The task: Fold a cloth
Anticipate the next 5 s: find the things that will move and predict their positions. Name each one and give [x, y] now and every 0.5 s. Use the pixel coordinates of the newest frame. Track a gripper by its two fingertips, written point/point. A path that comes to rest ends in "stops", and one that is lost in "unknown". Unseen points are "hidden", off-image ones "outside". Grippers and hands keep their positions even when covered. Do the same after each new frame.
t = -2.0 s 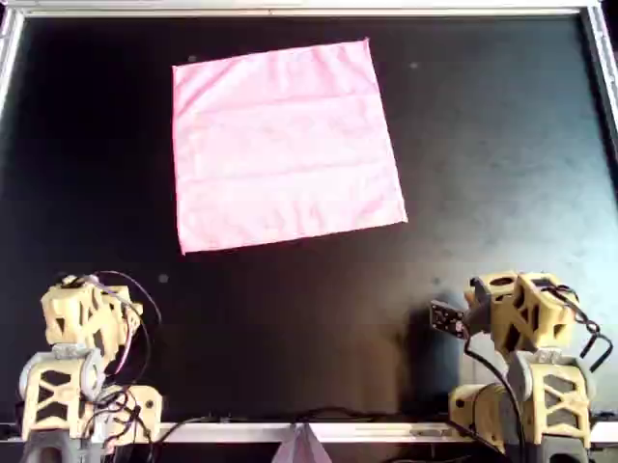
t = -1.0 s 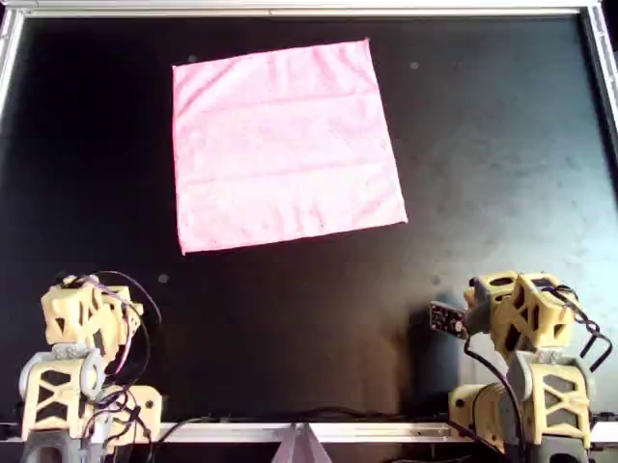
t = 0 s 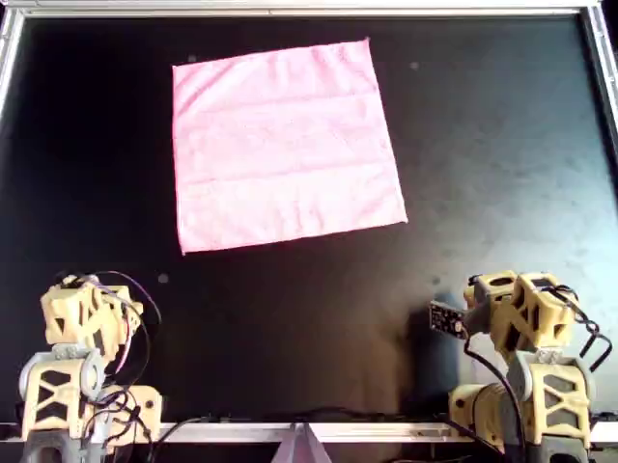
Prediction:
left gripper: [112, 305]/[118, 305] [107, 298]/[113, 298] [118, 289]/[125, 290] [141, 279]/[149, 279] [168, 263]/[182, 264] [177, 244]/[198, 246] [180, 235]/[203, 238] [187, 234]/[202, 237] [194, 232]/[200, 234] stops
right gripper: [471, 281]/[477, 279] [477, 260]/[485, 258] [459, 256]/[467, 254] [428, 259]/[436, 256] [412, 239]/[425, 237] [397, 213]/[416, 212] [383, 200]/[404, 200] [381, 196]/[397, 197] [380, 193]/[387, 193] [382, 196]/[388, 195] [386, 205]/[392, 204]

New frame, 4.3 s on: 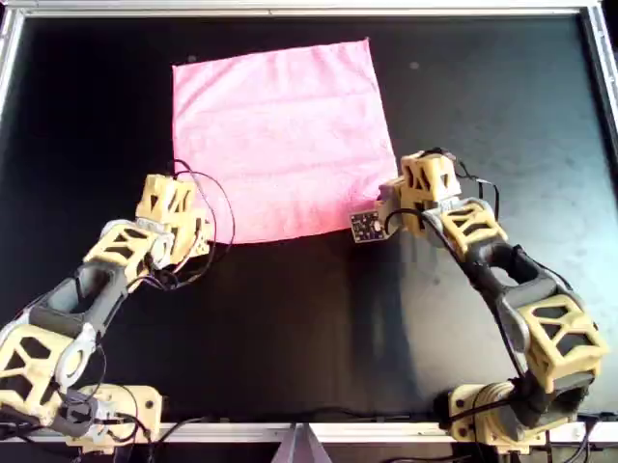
pink cloth: [284, 146] [287, 149] [290, 151] [294, 154] [294, 165] [295, 173] [294, 154] [292, 141] [291, 134] [291, 127] [291, 123]
left gripper: [195, 232]/[200, 234] [196, 231]/[201, 233] [196, 230]/[201, 232] [197, 229]/[202, 231] [196, 241]/[201, 243] [196, 249]/[201, 251] [195, 191]/[200, 193] [195, 145]/[200, 147] [192, 129]/[197, 131] [190, 114]/[195, 115] [183, 104]/[193, 105]
right gripper: [380, 193]/[386, 192] [385, 202]/[390, 200] [389, 210]/[395, 209] [393, 219]/[399, 217] [396, 230]/[402, 228] [399, 232]/[405, 231] [392, 188]/[398, 186] [372, 144]/[378, 142] [375, 125]/[381, 123] [379, 107]/[385, 105] [383, 93]/[393, 92]

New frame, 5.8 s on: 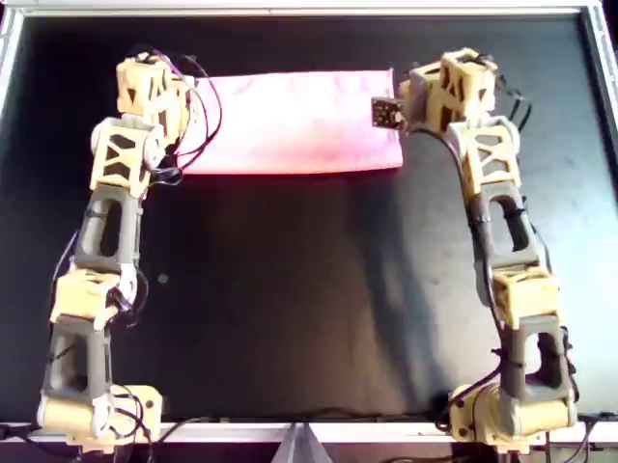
left gripper: [164, 95]/[186, 95] [76, 80]/[105, 72] outside [99, 197]/[114, 200] [130, 225]/[140, 224] [136, 229]/[146, 228] [140, 231]/[149, 230] [146, 247]/[155, 245] [149, 223]/[167, 221] [155, 198]/[175, 193] [162, 172]/[184, 164]
right gripper: [402, 77]/[417, 76] [456, 75]/[473, 71] outside [485, 195]/[499, 189] [458, 222]/[468, 218] [451, 229]/[461, 225] [449, 228]/[459, 224] [439, 246]/[448, 243] [406, 204]/[420, 202] [393, 179]/[410, 178] [387, 158]/[406, 158]

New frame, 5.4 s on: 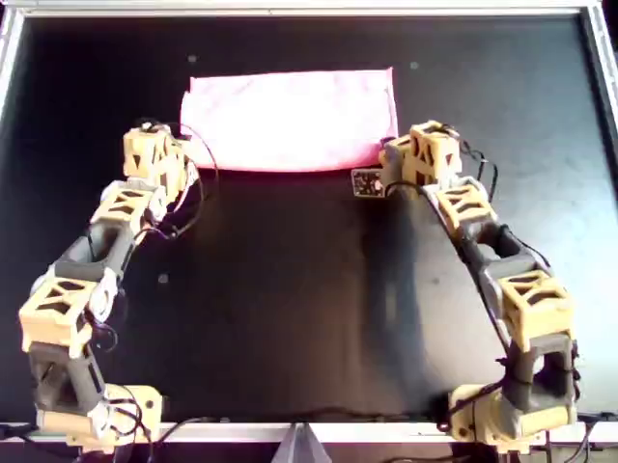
pink cloth: [291, 122] [291, 122] [291, 122] [291, 119] [293, 130] [296, 157] [299, 184] [300, 194] [302, 205] stops
left gripper: [167, 151]/[190, 141] [170, 151]/[190, 141] [181, 150]/[190, 147] [184, 150]/[190, 148] [186, 163]/[192, 161] [186, 194]/[192, 192] [185, 223]/[191, 221] [183, 231]/[193, 229] [181, 240]/[194, 237] [168, 240]/[186, 236] [141, 231]/[153, 229]
right gripper: [381, 142]/[402, 143] [377, 142]/[393, 143] [376, 149]/[384, 146] [377, 147]/[383, 144] [382, 159]/[388, 156] [391, 183]/[396, 180] [398, 208]/[405, 205] [401, 223]/[409, 220] [404, 238]/[414, 235] [414, 245]/[428, 241] [433, 232]/[445, 227]

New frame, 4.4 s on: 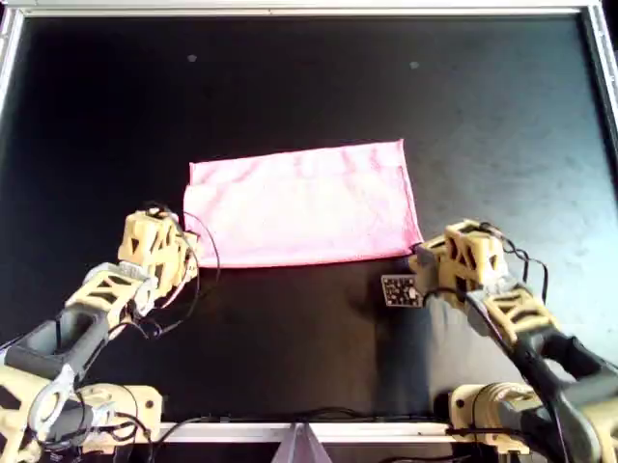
left gripper: [174, 242]/[193, 237] [146, 233]/[159, 230] [122, 227]/[133, 224] [99, 222]/[112, 218] [95, 221]/[108, 217] stops
right gripper: [410, 248]/[425, 244] [429, 235]/[441, 230] [440, 228]/[452, 222] [446, 225]/[457, 220] [429, 244]/[443, 241] [406, 240]/[424, 237] [398, 232]/[416, 230] [397, 230]/[413, 227] [401, 234]/[411, 232] [398, 236]/[403, 233] [368, 225]/[374, 221]

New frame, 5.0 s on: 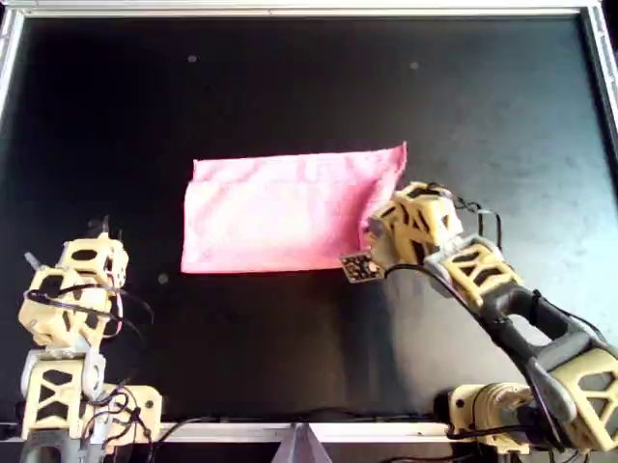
pink cloth: [293, 211] [270, 206] [246, 209] [240, 212] stops
left gripper: [94, 221]/[107, 216] [94, 221]/[107, 216] [94, 221]/[107, 216] [94, 221]/[107, 216] [94, 221]/[107, 216] [94, 221]/[107, 216] [94, 221]/[107, 216] [94, 221]/[107, 216] [94, 221]/[107, 216] [94, 221]/[107, 216] [107, 222]/[121, 218]
right gripper: [368, 225]/[374, 221] [312, 205]/[317, 201] [217, 211]/[222, 206] [202, 239]/[206, 233] [192, 242]/[203, 231] [189, 239]/[202, 225] [190, 237]/[202, 223] [191, 225]/[202, 214] [278, 228]/[287, 216] [437, 201]/[451, 195] [494, 220]/[508, 219]

